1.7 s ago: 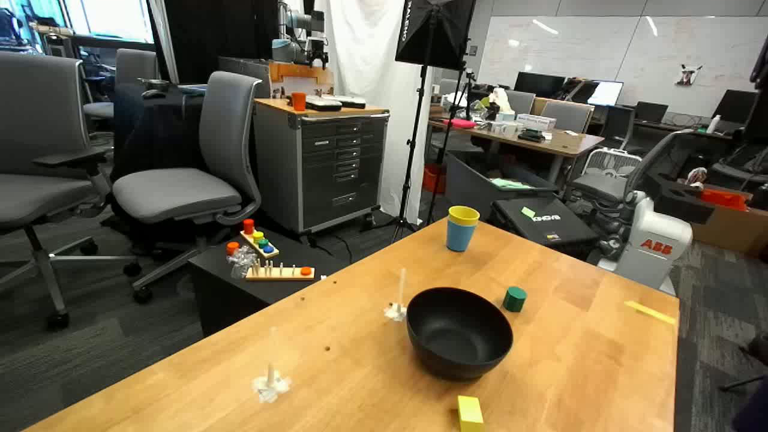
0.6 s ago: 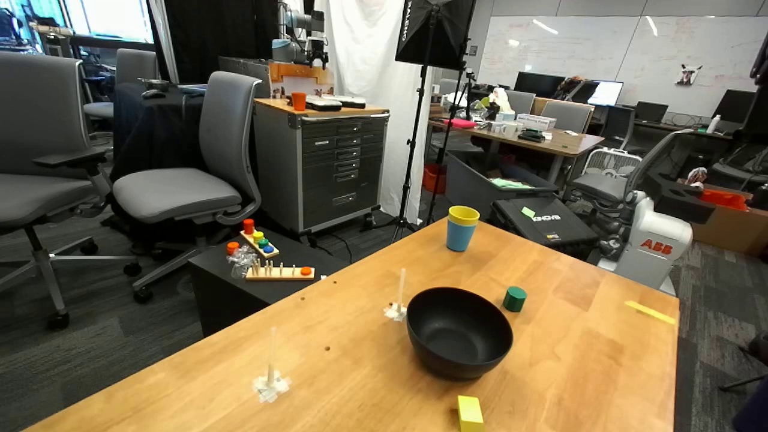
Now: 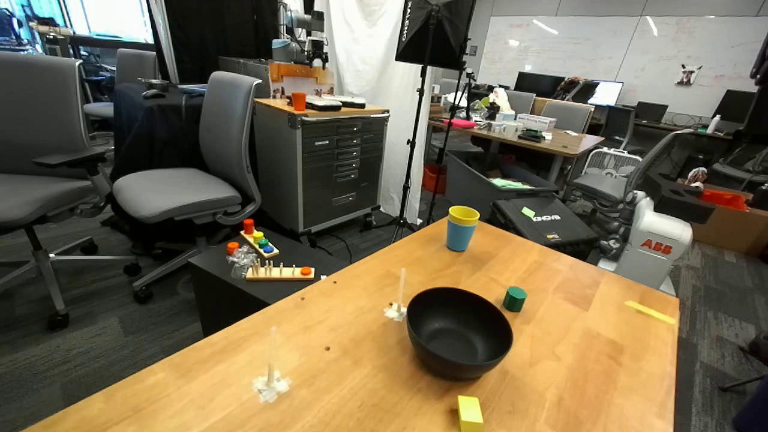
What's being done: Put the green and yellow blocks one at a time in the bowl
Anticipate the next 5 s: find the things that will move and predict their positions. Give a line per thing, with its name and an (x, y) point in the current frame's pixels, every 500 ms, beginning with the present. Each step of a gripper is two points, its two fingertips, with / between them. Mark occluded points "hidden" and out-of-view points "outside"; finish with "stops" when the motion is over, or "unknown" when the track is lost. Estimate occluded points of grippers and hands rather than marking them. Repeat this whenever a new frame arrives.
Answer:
gripper: (758, 131)/outside (687, 127)/(691, 145) (638, 128)/(617, 146) (619, 143)/(582, 150) (597, 183)/(556, 186) (572, 209)/(533, 212) (554, 240)/(517, 247) (545, 259)/(510, 269) (546, 276)/(512, 288) (542, 285)/(508, 298) (530, 289)/(509, 297)

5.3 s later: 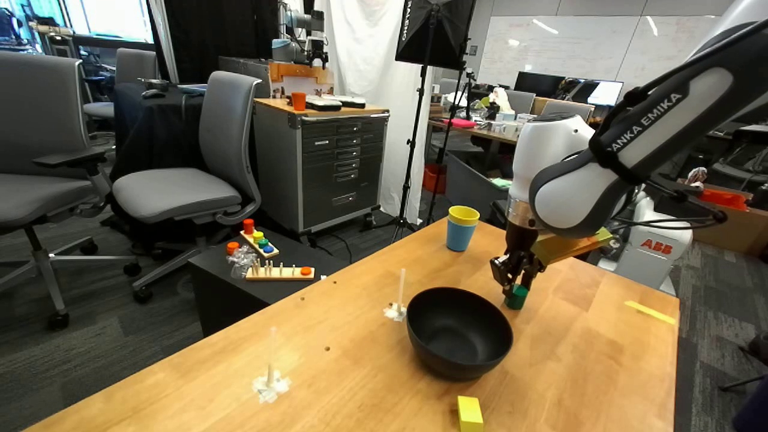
green cylindrical block: (516, 296) (499, 267) (481, 237) (483, 254) (489, 278) (481, 303) (470, 329) (464, 343) stops
gripper: (525, 288)/(509, 295) (518, 282)/(503, 288) (492, 232)/(476, 237) (482, 225)/(467, 232) (494, 262)/(483, 275) (478, 294)/(470, 310) (464, 316)/(456, 334) (467, 327)/(457, 349) (462, 299)/(442, 334) (453, 268)/(426, 303) (487, 278)/(454, 315)

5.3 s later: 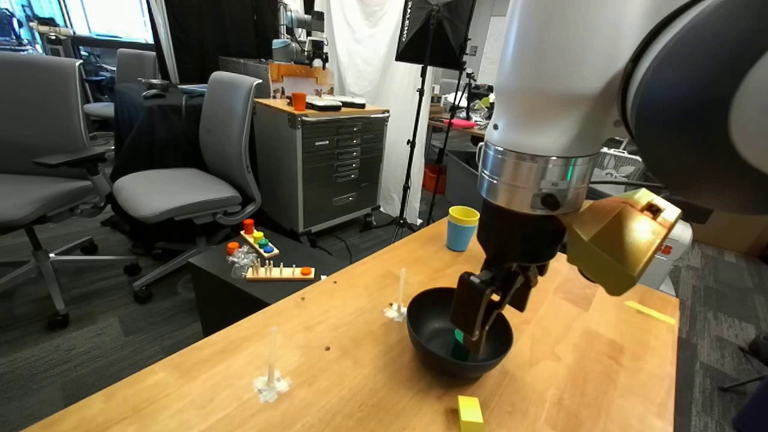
yellow rectangular block: (470, 414) (470, 414) (470, 414) (470, 414) (470, 414) (470, 414) (470, 414) (471, 413) (470, 409) (446, 377) (438, 337)
gripper: (514, 306)/(474, 344) (539, 353)/(481, 379) (539, 355)/(478, 367) (536, 380)/(475, 394) (526, 384)/(466, 396) (515, 391)/(457, 403) (507, 399)/(450, 412) (486, 414)/(461, 421) (484, 416)/(464, 422) (466, 403)/(445, 410) (444, 333)/(422, 337)

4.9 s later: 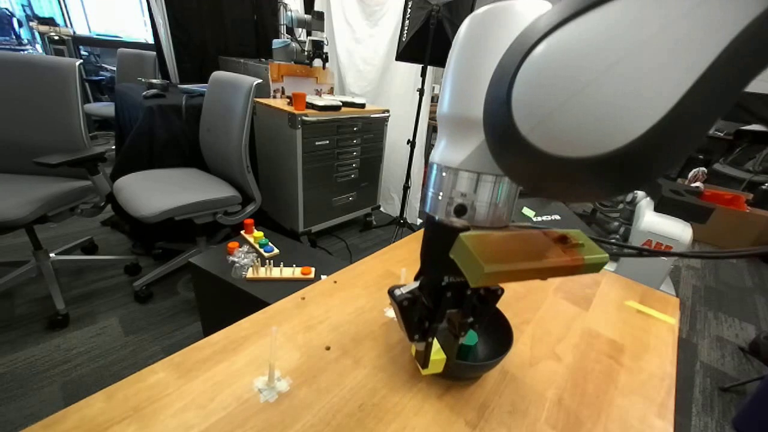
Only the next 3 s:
yellow rectangular block: (428, 354) (466, 289) (481, 288) (470, 311) (454, 325) (442, 336) (442, 336)
gripper: (446, 358)/(424, 363) (476, 275)/(458, 280) (499, 286)/(485, 294) (480, 311)/(467, 319) (477, 314)/(461, 327) (486, 306)/(455, 333) (486, 276)/(455, 306)

